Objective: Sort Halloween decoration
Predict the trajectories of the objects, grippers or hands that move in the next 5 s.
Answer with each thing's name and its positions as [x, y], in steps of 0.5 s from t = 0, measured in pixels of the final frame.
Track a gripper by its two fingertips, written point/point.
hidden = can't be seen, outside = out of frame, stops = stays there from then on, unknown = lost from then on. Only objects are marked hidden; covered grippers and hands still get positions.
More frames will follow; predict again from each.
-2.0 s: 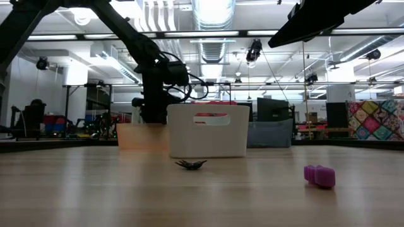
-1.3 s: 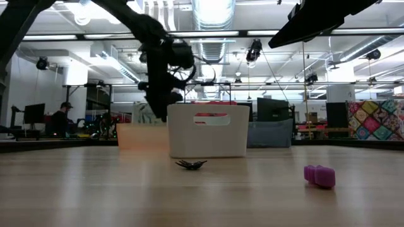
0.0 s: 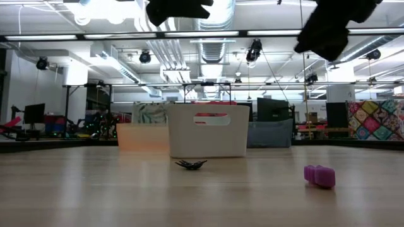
black toy spider: [191, 165] [191, 165] [191, 165] [191, 165] [191, 165] [191, 165] [192, 165] [197, 164] [199, 159] [208, 154] [210, 155]
robot's left gripper: [207, 17]/[210, 8] [210, 5]/outside [209, 12]/outside [207, 67]/[207, 60] [197, 119]/[196, 120] [190, 145]/[187, 152] [183, 154]/[180, 162] [188, 164]/[188, 172] [189, 166]/[189, 168] [198, 157]/[198, 157] [201, 155]/[201, 155]
robot's right gripper: [296, 42]/[294, 49] [336, 64]/[334, 72] [367, 86]/[362, 92] [363, 98]/[357, 100] [316, 53]/[308, 58] [301, 61]/[294, 64] [301, 62]/[294, 66] [301, 62]/[294, 66] [301, 62]/[294, 66] [292, 67]/[285, 70] [255, 112]/[250, 111]

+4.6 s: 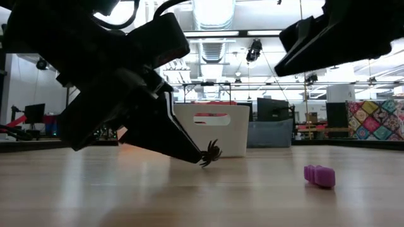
black toy spider: [210, 153] [210, 155] [209, 157] [208, 158] [208, 159] [210, 157] [214, 153] [218, 149] [252, 100] [264, 62] [262, 77]
robot's left gripper: [199, 156]/[199, 156] [201, 155]/[201, 155] [200, 155]/[200, 155] [199, 157]/[199, 157] [199, 156]/[199, 156] [199, 156]/[199, 156] [198, 157]/[198, 157] [191, 154]/[191, 162] [188, 151]/[187, 162] [187, 152]/[187, 162] [187, 155]/[187, 165]
robot's right gripper: [286, 71]/[279, 73] [253, 123]/[246, 122] [226, 153]/[219, 146] [217, 149]/[212, 143] [215, 147]/[210, 142] [209, 170]/[205, 163] [209, 167]/[208, 165] [214, 158]/[214, 158] [253, 111]/[252, 111] [268, 49]/[267, 49] [262, 77]/[262, 77]

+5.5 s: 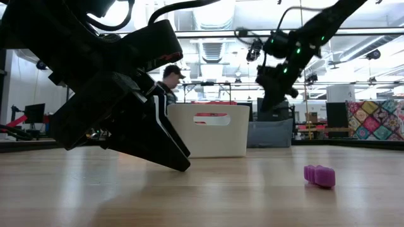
black toy spider: [265, 112] [263, 126] hidden hidden hidden hidden hidden hidden hidden hidden hidden
robot's left gripper: [187, 155]/[187, 165] [187, 155]/[188, 165] [186, 155]/[187, 165] [186, 155]/[187, 165] [188, 155]/[189, 164] [193, 151]/[195, 159] [206, 142]/[209, 147] [195, 115]/[204, 114] [206, 85]/[230, 65] [248, 110]/[288, 86] [248, 111]/[291, 109]
robot's right gripper: [263, 108]/[263, 108] [262, 125]/[263, 125] [262, 126]/[263, 126] [260, 124]/[265, 124] [268, 95]/[272, 96] [296, 68]/[297, 71] [322, 57]/[320, 63] [376, 82]/[371, 87] [402, 89]/[394, 95] [403, 90]/[394, 96] [395, 91]/[388, 96]

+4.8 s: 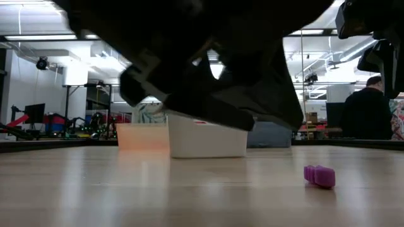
small purple toy: [319, 176] [319, 176] [319, 176] [319, 176] [321, 176] [312, 163] [261, 91] [197, 39] [171, 51] hidden hidden
robot's left gripper: [254, 120]/[295, 116] [268, 114]/[318, 110] [271, 113]/[328, 105] [285, 130]/[345, 125] [311, 172]/[371, 180] [309, 174]/[335, 179] [291, 124]/[293, 125] [188, 13]/[189, 13] [167, 52]/[167, 52] [171, 87]/[172, 87] [158, 120]/[159, 120]
robot's right gripper: [401, 91]/[393, 96] [391, 91]/[384, 96] [387, 93]/[381, 97] [386, 93]/[380, 97] [386, 93]/[380, 97] [384, 93]/[378, 97] [380, 92]/[375, 96] [377, 90]/[371, 94] [348, 87]/[345, 90] [341, 85]/[338, 87] [340, 85]/[337, 87]

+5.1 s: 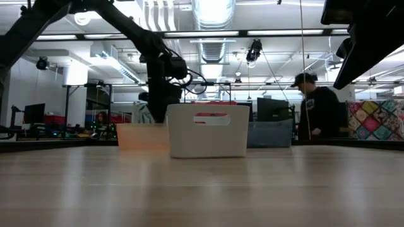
robot's left gripper: [158, 123]/[159, 123] [158, 124]/[162, 126] [172, 103]/[177, 104] [209, 54]/[215, 53] [234, 37]/[240, 32] [225, 70]/[231, 67] [226, 65]/[232, 62] [227, 64]/[233, 61] [225, 63]/[232, 61] [227, 61]/[233, 58] [237, 36]/[244, 31]
robot's right gripper: [340, 85]/[337, 87] [340, 84]/[337, 87] [343, 85]/[341, 88] [346, 85]/[346, 89] [371, 86]/[369, 93] outside outside outside outside outside [375, 85]/[375, 85]

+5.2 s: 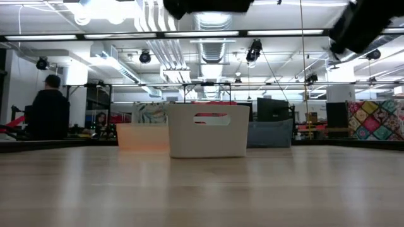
black toy spider: [334, 50] [270, 43] [255, 75] [271, 123] [271, 124] hidden hidden hidden hidden hidden hidden
robot's left gripper: [244, 13]/[249, 6] outside outside [216, 6]/outside [216, 9]/[220, 2] [201, 12]/[203, 7] [149, 25]/[148, 19] [137, 39]/[136, 35] [127, 43]/[126, 39] [115, 45]/[112, 40] [110, 43]/[108, 38]
robot's right gripper: [344, 51]/[344, 51] [277, 37]/[277, 37] [254, 69]/[254, 69] [271, 117]/[271, 117] [271, 120]/[271, 120] [265, 115]/[268, 115] [269, 79]/[269, 79] [296, 63]/[295, 65] [305, 59]/[304, 61] [309, 54]/[307, 55] [312, 51]/[311, 52]

